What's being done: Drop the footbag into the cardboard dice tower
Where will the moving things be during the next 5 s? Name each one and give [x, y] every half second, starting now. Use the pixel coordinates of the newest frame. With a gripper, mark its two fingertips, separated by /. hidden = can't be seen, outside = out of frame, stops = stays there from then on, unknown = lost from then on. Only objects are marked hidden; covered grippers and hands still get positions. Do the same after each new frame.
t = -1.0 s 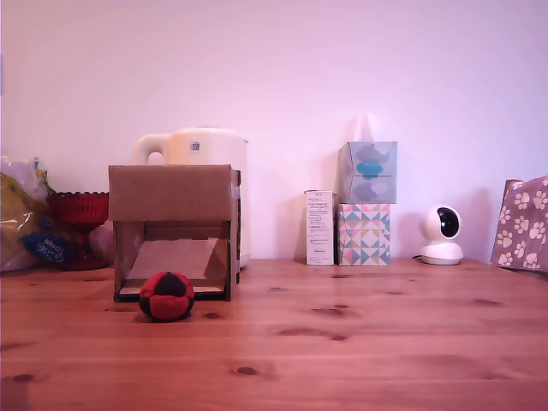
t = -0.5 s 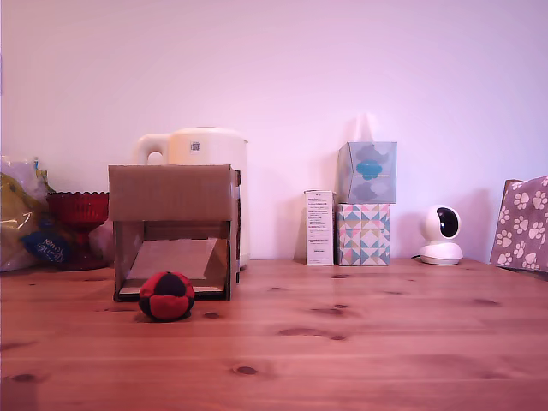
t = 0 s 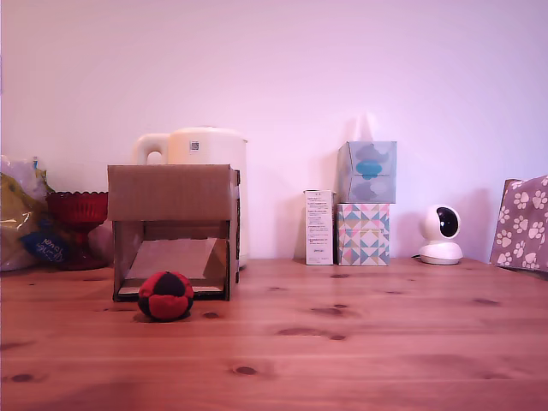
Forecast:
red and black footbag: [166, 296] [166, 296] [166, 296] [166, 296] [166, 296] [166, 296] [165, 296] [157, 237] [142, 136] [149, 96] [165, 112]
gripper: outside outside [88, 158]/[88, 158] [86, 190]/[127, 169] [107, 220]/[158, 206] [139, 256]/[188, 250] [157, 298]/[194, 296] [165, 259]/[173, 257] [144, 129]/[152, 127] [152, 81]/[161, 79] [179, 105]/[186, 103]

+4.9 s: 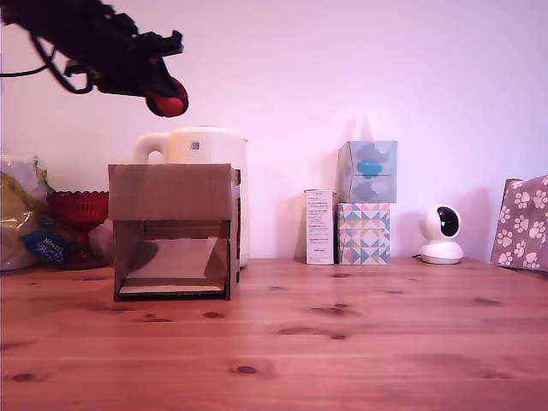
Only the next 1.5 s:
red and black footbag: [167, 97] [156, 173] [145, 249] [139, 295]
gripper: [174, 97]/[182, 96] [185, 144]/[192, 142] [167, 122]/[202, 114] [168, 68]/[170, 67]

